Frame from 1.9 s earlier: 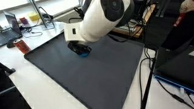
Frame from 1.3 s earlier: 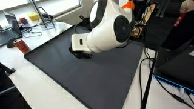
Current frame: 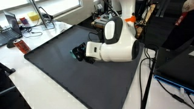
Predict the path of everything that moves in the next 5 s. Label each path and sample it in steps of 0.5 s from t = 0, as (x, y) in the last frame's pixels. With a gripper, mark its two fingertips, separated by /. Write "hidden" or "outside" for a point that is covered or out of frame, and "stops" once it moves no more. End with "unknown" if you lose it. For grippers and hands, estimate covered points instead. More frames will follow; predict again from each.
teal measuring scoop: (75, 54) (76, 53) (74, 48) (72, 45) (72, 46) (74, 46) (77, 45) (80, 43) (81, 43) (82, 44) (83, 46)
gripper: (77, 52)/(80, 57) (78, 51)/(81, 56) (77, 45)/(80, 51) (74, 39)/(77, 45) (71, 38)/(76, 43) (74, 39)/(79, 42) (76, 37)/(82, 39) (75, 34)/(81, 35) (75, 35)/(81, 35) (75, 35)/(81, 35) (77, 38)/(82, 38)

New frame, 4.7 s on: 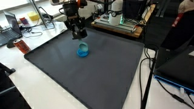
teal measuring scoop: (82, 45) (83, 47) (82, 51) (82, 52) (81, 52) stops
gripper: (76, 36)/(81, 36) (77, 39)/(82, 39) (75, 43)/(81, 42) (75, 45)/(81, 44) (74, 44)/(80, 43) (74, 45)/(79, 43) (73, 45)/(78, 43) stops

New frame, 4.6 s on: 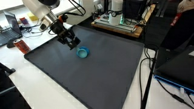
teal measuring scoop: (80, 51) (80, 51) (79, 49) (77, 44) (74, 40) (74, 35) (77, 33) (79, 31) (82, 29) (83, 34) hidden
gripper: (72, 46)/(76, 43) (72, 46)/(77, 43) (72, 43)/(77, 41) (70, 37)/(76, 35) (68, 30)/(73, 31) (70, 24)/(75, 27) (74, 20)/(79, 24) (74, 20)/(79, 24) (79, 14)/(84, 20) (81, 22)/(85, 30) (77, 36)/(80, 44)

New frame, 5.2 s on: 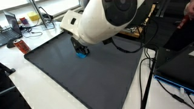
teal measuring scoop: hidden hidden hidden hidden hidden hidden hidden hidden (78, 51) (75, 49) (74, 49)
gripper: (76, 40)/(78, 47) (77, 43)/(80, 50) (79, 44)/(82, 51) (79, 46)/(81, 53) (74, 48)/(77, 55) (68, 47)/(73, 53) (69, 45)/(74, 51) (71, 44)/(77, 49) (68, 42)/(74, 46) (65, 41)/(72, 45) (65, 42)/(73, 45)

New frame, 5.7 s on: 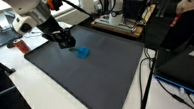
teal measuring scoop: (72, 48) (76, 48) (79, 48) (82, 48) (86, 42) (88, 39) (85, 39) (81, 40) (74, 39) (66, 39) (62, 33)
gripper: (63, 44)/(70, 43) (64, 46)/(70, 43) (69, 46)/(74, 42) (72, 47)/(76, 42) (77, 43)/(80, 37) (79, 40)/(82, 35) (77, 40)/(80, 34) (70, 38)/(74, 34) (59, 38)/(64, 35) (53, 33)/(59, 31) (48, 25)/(56, 23)

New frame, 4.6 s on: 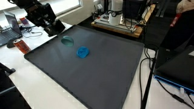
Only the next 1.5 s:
teal measuring scoop: (65, 39) (61, 32) (54, 32) (56, 32)
gripper: (52, 31)/(58, 30) (48, 24)/(55, 22) (40, 23)/(49, 22) (45, 22)/(53, 20)

